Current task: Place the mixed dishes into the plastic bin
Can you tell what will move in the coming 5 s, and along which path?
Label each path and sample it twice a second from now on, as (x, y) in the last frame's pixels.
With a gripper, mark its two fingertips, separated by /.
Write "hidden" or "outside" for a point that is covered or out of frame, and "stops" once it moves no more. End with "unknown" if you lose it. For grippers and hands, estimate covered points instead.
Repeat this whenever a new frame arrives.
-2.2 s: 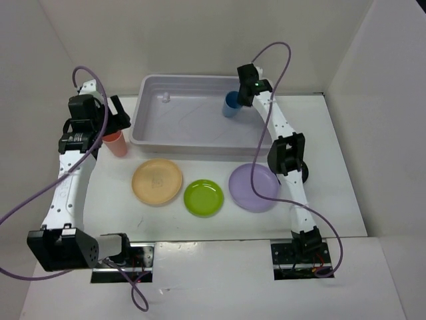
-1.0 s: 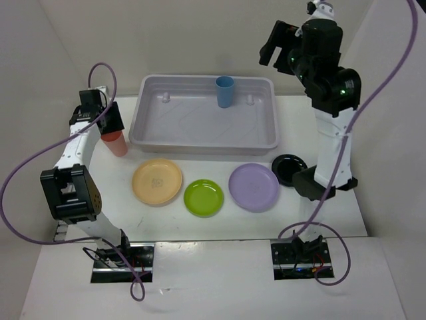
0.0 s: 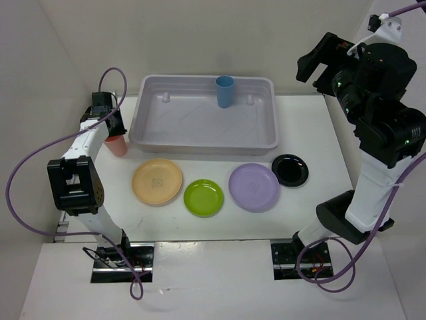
salmon pink cup: (115, 142) (110, 129) (137, 105) (175, 100) (181, 106) (180, 105) (176, 105) (172, 104) stops
robot's left gripper: (118, 134)/(122, 133) (113, 135)/(113, 135) (150, 74)/(150, 74) (185, 93)/(185, 93) (183, 95)/(185, 96) (181, 97)/(190, 98) (181, 97)/(191, 98) (169, 93)/(179, 93) (171, 94)/(181, 94) (170, 89)/(184, 89) (164, 59)/(180, 58)
robot's right gripper: (301, 59)/(330, 69) (304, 59)/(334, 70) (336, 98)/(367, 108) (292, 141)/(317, 149) (304, 150)/(323, 162) (314, 157)/(328, 172) (311, 159)/(325, 173) (311, 159)/(325, 173) (312, 159)/(326, 174) (307, 166)/(321, 179) (305, 167)/(314, 175)

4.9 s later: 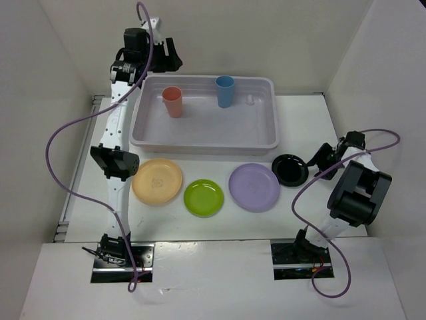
small black plate: (290, 170) (290, 170) (288, 168) (288, 164) (302, 162) (313, 141) (283, 105) (222, 127) (216, 130) stops
robot's left gripper: (165, 63)/(181, 63) (166, 58)/(181, 57) (166, 58)/(182, 57) (166, 58)/(182, 57) (167, 59)/(183, 58) (172, 61)/(188, 61) (168, 58)/(185, 58) (131, 58)/(153, 59) (117, 80)/(141, 81) (130, 97)/(152, 99) (141, 94)/(161, 98)
robot's right gripper: (306, 166)/(315, 175) (301, 170)/(307, 176) (303, 172)/(304, 173) (305, 170)/(306, 171) (319, 165)/(319, 165) (329, 147)/(329, 147) (304, 106)/(304, 106) (236, 130)/(236, 130) (225, 123)/(240, 128) (295, 99)/(315, 110) (283, 155)/(302, 163)

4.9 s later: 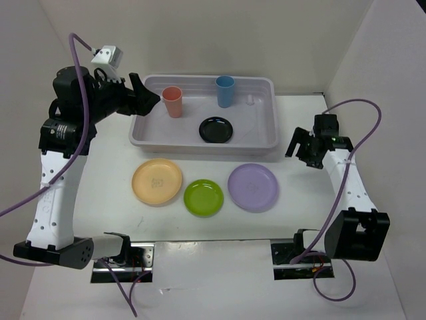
purple plate: (253, 188) (253, 188) (253, 188) (253, 188) (252, 188) (235, 187) (236, 180) (222, 138) (215, 122) (222, 119) (218, 118)
green plate: (204, 198) (204, 198) (204, 198) (204, 198) (204, 198) (195, 203) (190, 207) stops
robot's left gripper: (139, 93)/(159, 97) (142, 95)/(162, 99) (145, 96)/(164, 100) (146, 96)/(165, 100) (147, 96)/(166, 100) (148, 96)/(166, 101) (148, 96)/(166, 101) (148, 105)/(167, 108) (121, 118)/(144, 117) (140, 165)/(155, 156) (147, 189)/(158, 174)
robot's right gripper: (287, 155)/(306, 163) (263, 175)/(278, 184) (258, 179)/(269, 190) (254, 201)/(264, 213) (252, 202)/(262, 214) (250, 202)/(251, 203) (257, 201)/(257, 201) (248, 162)/(248, 162) (235, 130)/(235, 130) (242, 125)/(242, 125) (235, 120)/(245, 125)

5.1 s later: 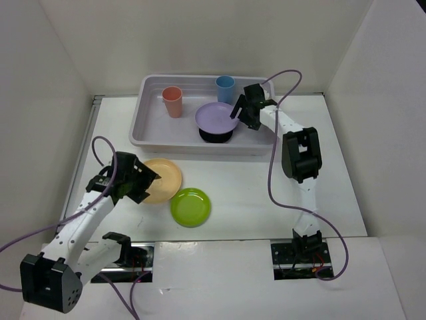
light orange plate: (156, 181) (156, 181) (157, 181) (161, 179) (170, 183) (171, 173) (180, 149) (221, 129) (222, 117) stops
green plate: (190, 207) (190, 207) (190, 207) (191, 208) (198, 217) stops
robot's left gripper: (149, 193)/(159, 177) (151, 207)/(160, 193) (154, 208)/(161, 197) (157, 203)/(160, 199) (156, 204)/(156, 204) (153, 190)/(153, 190) (158, 157)/(158, 157) (201, 133)/(201, 133) (200, 124)/(200, 124) (195, 121)/(202, 115) (189, 104)/(198, 97)
robot's right gripper: (233, 118)/(249, 126) (234, 109)/(250, 118) (240, 93)/(257, 103) (247, 88)/(264, 100) (248, 86)/(265, 98) (249, 86)/(267, 97) (254, 85)/(272, 98) (259, 88)/(277, 100) (259, 92)/(277, 103) (255, 98)/(274, 108) (221, 162)/(240, 164)

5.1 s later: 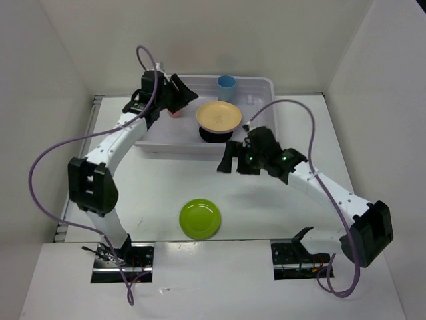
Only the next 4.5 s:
green plate: (200, 219) (199, 219) (184, 223) (178, 194) (173, 137) (169, 121) (169, 121) (176, 131) stops
robot's left gripper: (188, 103)/(197, 96) (154, 109)/(164, 103) (144, 112)/(154, 106) (143, 113)/(152, 107) (135, 114)/(144, 108) (134, 115)/(144, 109) (134, 115)/(144, 109) (134, 115)/(144, 109) (135, 113)/(145, 108) (135, 117)/(146, 112)
robot's right gripper: (218, 169)/(237, 170) (199, 218)/(218, 213) (202, 214)/(202, 214) (199, 193)/(199, 193) (189, 129)/(189, 129) (187, 123)/(187, 123) (183, 122)/(184, 123) (182, 125)/(193, 127) (197, 95)/(224, 96) (251, 152)/(275, 155)

